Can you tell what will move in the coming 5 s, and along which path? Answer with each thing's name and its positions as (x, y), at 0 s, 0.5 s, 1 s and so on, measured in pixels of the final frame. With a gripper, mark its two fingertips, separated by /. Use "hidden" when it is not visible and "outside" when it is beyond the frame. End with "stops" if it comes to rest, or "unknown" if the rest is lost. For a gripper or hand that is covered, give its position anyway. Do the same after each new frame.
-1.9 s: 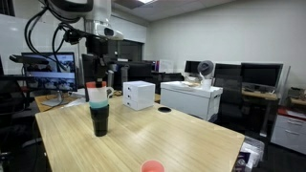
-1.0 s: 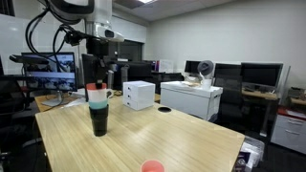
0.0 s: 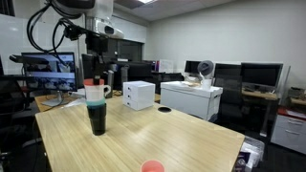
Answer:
white mug with red cup insert: (96, 91) (97, 92) (98, 94) (97, 93) (100, 88) (101, 84) (110, 83) (130, 86) (156, 105) (173, 126) (178, 147)
gripper: (97, 85)/(96, 85) (100, 85)/(100, 84) (98, 87)/(98, 87) (98, 87)/(98, 86) (101, 82)/(101, 82) (101, 77)/(100, 77) (106, 72)/(106, 72) (124, 74)/(124, 74) (151, 97)/(152, 97) (167, 118)/(168, 118) (172, 141)/(172, 141)

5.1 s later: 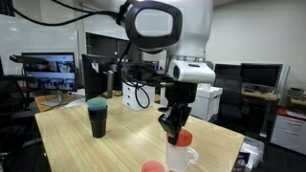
gripper: (172, 143)/(173, 143) (175, 146)/(175, 145) (170, 146)/(171, 145) (168, 143)/(174, 136) (158, 110)/(162, 101) (131, 105)/(131, 97) (120, 102)/(116, 95) (111, 97)/(105, 91) (103, 99)/(96, 92) (98, 105)/(90, 98) (102, 107)/(94, 101)

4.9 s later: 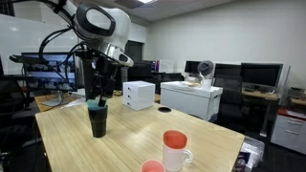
teal plastic cup: (98, 109) (98, 109) (97, 109) (97, 108) (98, 98) (112, 80) (144, 85) (157, 98) (169, 112) (180, 124) (183, 128)
gripper: (101, 106)/(92, 100) (102, 109)/(95, 105) (100, 109)/(98, 108) (99, 107)/(99, 106) (100, 95)/(100, 95) (113, 74)/(112, 74) (143, 83)/(143, 83) (162, 103)/(162, 103) (174, 116)/(174, 115) (175, 123)/(175, 122) (178, 129)/(179, 129)

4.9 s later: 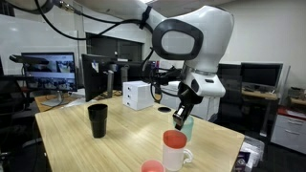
white mug with red cup insert: (175, 151) (175, 151) (175, 152) (173, 154) (171, 158) (169, 162) stops
teal plastic cup: (183, 128) (181, 126) (179, 124) (181, 126) (178, 129) (176, 132) (186, 132) (194, 132) (192, 131) (190, 134) (188, 139)
gripper: (178, 129)/(179, 128) (170, 124)/(171, 124) (173, 121)/(174, 120) (178, 122)/(179, 122) (171, 124)/(172, 124) (169, 127)/(170, 126) (182, 128)/(183, 128) (187, 129)/(187, 128) (185, 130)/(186, 130) (184, 133)/(185, 132) (181, 137)/(183, 136)

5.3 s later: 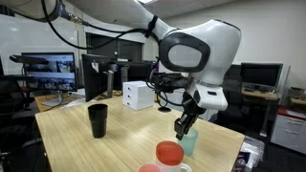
black tumbler: (99, 121) (99, 121) (99, 121) (96, 121) (92, 122) (91, 122) (91, 122) (91, 122) (91, 122) (92, 122) (109, 118)
gripper: (179, 139)/(184, 134) (174, 118)/(181, 108) (137, 103)/(141, 95) (103, 107)/(103, 100) (100, 106)/(94, 100) (96, 105)/(89, 99) (93, 105)/(85, 99) (89, 106)/(82, 101) (85, 108)/(82, 106) (86, 108)/(86, 108) (103, 104)/(103, 104)

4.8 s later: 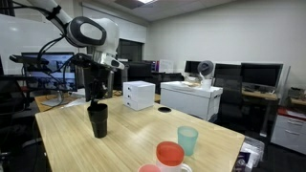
teal plastic cup: (187, 140) (187, 140) (187, 140) (187, 140) (190, 143) (190, 147) (189, 152) (188, 157) stops
black tumbler: (99, 120) (126, 114) (151, 114) (168, 112) (183, 114) (189, 118) (188, 122) (188, 126) (192, 131) (194, 134) (195, 138)
gripper: (94, 107)/(93, 107) (120, 102)/(119, 101) (143, 101)/(143, 101) (160, 99)/(159, 99) (175, 102)/(174, 102) (184, 104)/(183, 104) (183, 107)/(182, 107) (180, 110)/(180, 110) (184, 115)/(183, 114) (188, 118)/(188, 117) (190, 120)/(189, 120)

